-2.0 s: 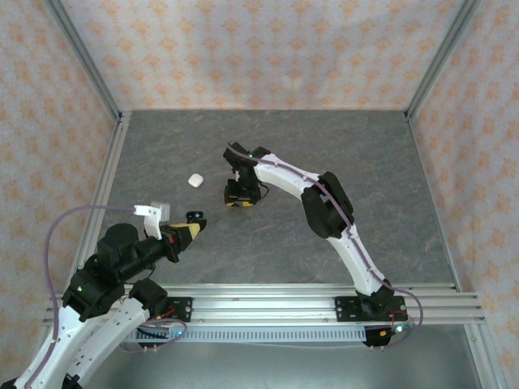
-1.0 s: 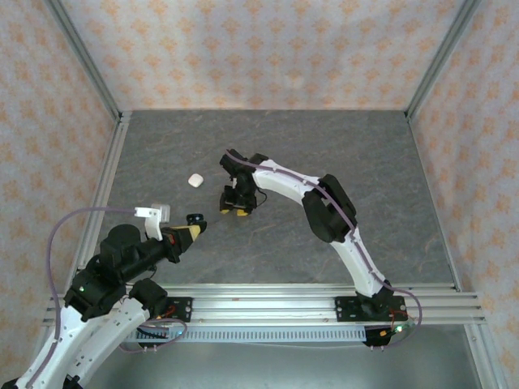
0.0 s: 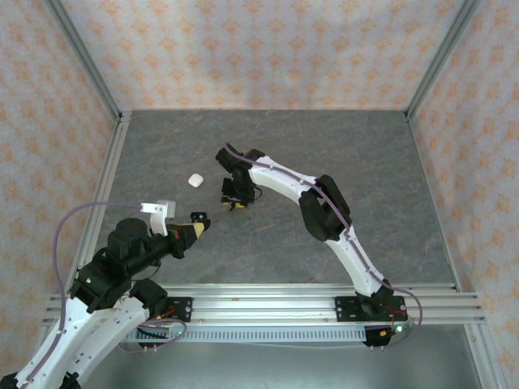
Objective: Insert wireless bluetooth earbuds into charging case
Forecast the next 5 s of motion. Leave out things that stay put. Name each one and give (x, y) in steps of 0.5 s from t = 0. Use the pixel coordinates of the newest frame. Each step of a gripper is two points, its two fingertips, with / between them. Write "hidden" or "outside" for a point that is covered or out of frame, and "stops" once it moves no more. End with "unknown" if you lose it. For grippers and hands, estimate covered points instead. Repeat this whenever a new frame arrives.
black charging case: (200, 220) (200, 220) (204, 224) (207, 222) (217, 213) (234, 193) (257, 177) (264, 176) (265, 177) stops
black earbud: (233, 207) (233, 207) (235, 207) (246, 203) hidden hidden hidden hidden hidden hidden hidden
robot's left gripper: (198, 227)/(199, 227) (197, 227)/(197, 227) (201, 230)/(202, 230) (203, 231)/(204, 231) (214, 222)/(214, 222) (230, 199)/(231, 200) (255, 183)/(255, 183) (262, 182)/(263, 183) stops
robot's right gripper: (225, 206)/(234, 206) (228, 207)/(234, 207) (232, 207)/(236, 206) (241, 206)/(244, 205) (253, 189)/(257, 187) (262, 168)/(266, 166) (266, 168)/(270, 166) (265, 170)/(269, 167) (263, 173)/(267, 170) (261, 175)/(265, 172) (261, 179)/(265, 176)

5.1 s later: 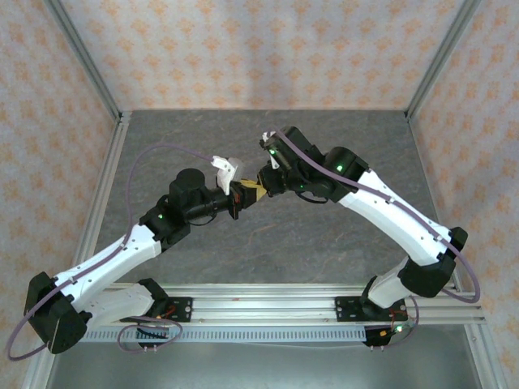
robot's right gripper: (262, 180)/(266, 177) (263, 179)/(267, 176) (264, 177)/(268, 174) (267, 180)/(271, 177) (265, 177)/(269, 174) (265, 180)/(269, 177) (263, 185)/(267, 182) (262, 188)/(267, 184) (261, 188)/(267, 183) (257, 187)/(267, 181) (268, 169)/(280, 164)

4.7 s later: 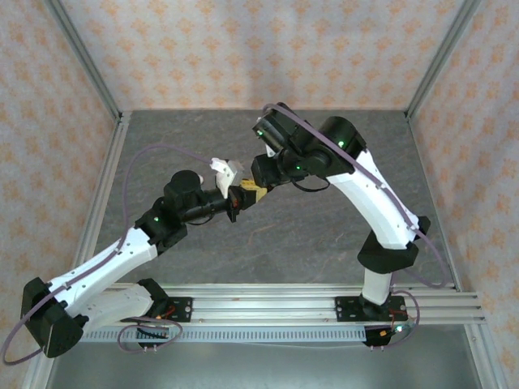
black charging case: (266, 183) (255, 185) (237, 198) (233, 194) (236, 188) (241, 183) (244, 185) (245, 188) (241, 190) stops
black earbud: hidden (269, 164) (269, 164) (269, 164) (269, 164) (269, 164) (271, 169) (271, 174) stops
robot's left gripper: (263, 188)/(264, 188) (253, 191)/(253, 192) (234, 204)/(234, 205) (230, 200)/(231, 200) (236, 194)/(236, 194) (241, 188)/(241, 189) (245, 191)/(245, 191) (245, 193)/(245, 194) (242, 195)/(242, 195) stops
robot's right gripper: (257, 180)/(267, 174) (281, 162)/(294, 159) (274, 154)/(284, 154) (261, 149)/(270, 149) (261, 154)/(270, 154) (264, 159)/(270, 159) (272, 170)/(274, 170) (279, 186)/(282, 187) (266, 162)/(273, 163) (265, 172)/(274, 172) (262, 177)/(271, 176)

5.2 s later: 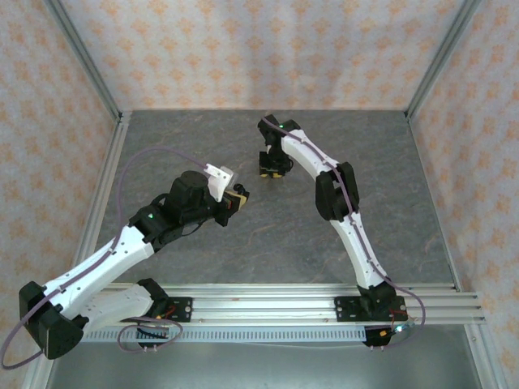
black charging case: (241, 193) (241, 193) (243, 191) (246, 190) (250, 185) (259, 171) (261, 165) (253, 172) (244, 180) (238, 185) (245, 180)
black earbud: (271, 174) (271, 174) (273, 170) (276, 167) hidden hidden hidden hidden hidden (286, 223) (286, 223)
robot's left gripper: (242, 198)/(242, 198) (241, 198)/(242, 198) (243, 198)/(243, 198) (245, 197)/(245, 197) (250, 190)/(250, 191) (258, 177)/(258, 177) (261, 172)/(261, 172) (257, 177)/(257, 177) (242, 191)/(242, 192) (237, 194)/(237, 194) (246, 186)/(246, 186)
robot's right gripper: (263, 177)/(271, 176) (264, 176)/(271, 175) (267, 175)/(271, 174) (271, 174)/(274, 174) (275, 148)/(278, 148) (282, 149)/(285, 149) (284, 145)/(288, 145) (292, 179)/(297, 180) (283, 219)/(288, 220) (277, 212)/(290, 216) (268, 168)/(280, 179)

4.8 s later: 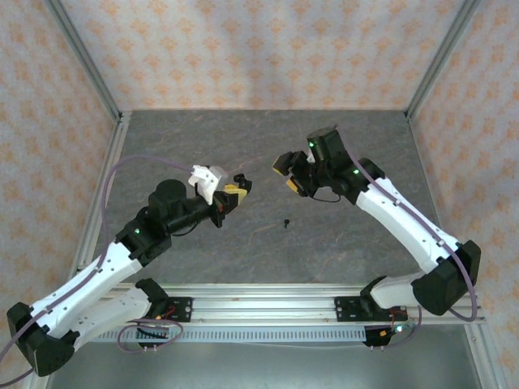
black charging case: (242, 183) (251, 173) (253, 168) (254, 165) (254, 163) (257, 159) (258, 157) (258, 155) (261, 154) (262, 154) (249, 166)
robot's left gripper: (243, 190)/(243, 190) (251, 179)/(252, 179) (255, 175)/(255, 175) (256, 172)/(256, 172) (255, 170)/(255, 170) (258, 168)/(258, 169) (260, 164)/(265, 168) (261, 161)/(266, 164) (264, 160)/(268, 161) (264, 159)/(267, 161) (250, 172)/(252, 173)
robot's right gripper: (272, 172)/(285, 181) (257, 164)/(268, 177) (254, 158)/(263, 173) (250, 157)/(258, 171) (252, 159)/(257, 166) (257, 157)/(261, 161) (260, 154)/(264, 157) (260, 153)/(264, 155) (262, 151)/(266, 153) (263, 152)/(272, 157) (280, 163)/(291, 169)

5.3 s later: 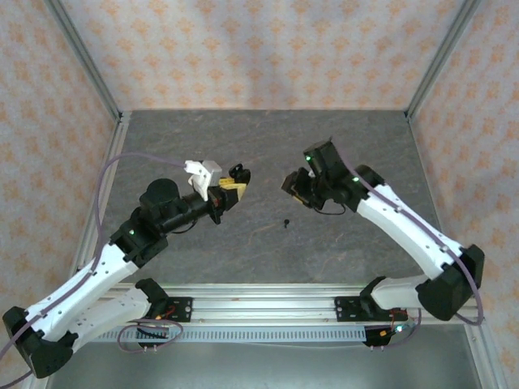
black charging case: (240, 174) (233, 184) (226, 194) (225, 195) (225, 196) (224, 193) (232, 181) (236, 177) stops
black earbud: (286, 223) (286, 223) (286, 223) (287, 224) (288, 224) (285, 198) hidden hidden hidden hidden hidden
robot's left gripper: (241, 184)/(243, 185) (233, 198)/(234, 199) (226, 204)/(228, 205) (226, 205)/(228, 206) (226, 206)/(227, 207) (226, 202)/(227, 204) (234, 191)/(235, 192) (238, 187)/(240, 189) stops
robot's right gripper: (282, 191)/(292, 195) (280, 221)/(290, 223) (280, 223)/(288, 224) (282, 224)/(289, 224) (284, 224)/(288, 224) (282, 197)/(286, 197) (272, 156)/(276, 156) (245, 156)/(249, 155) (242, 164)/(245, 162) (241, 169)/(244, 168) (241, 173)/(245, 171)

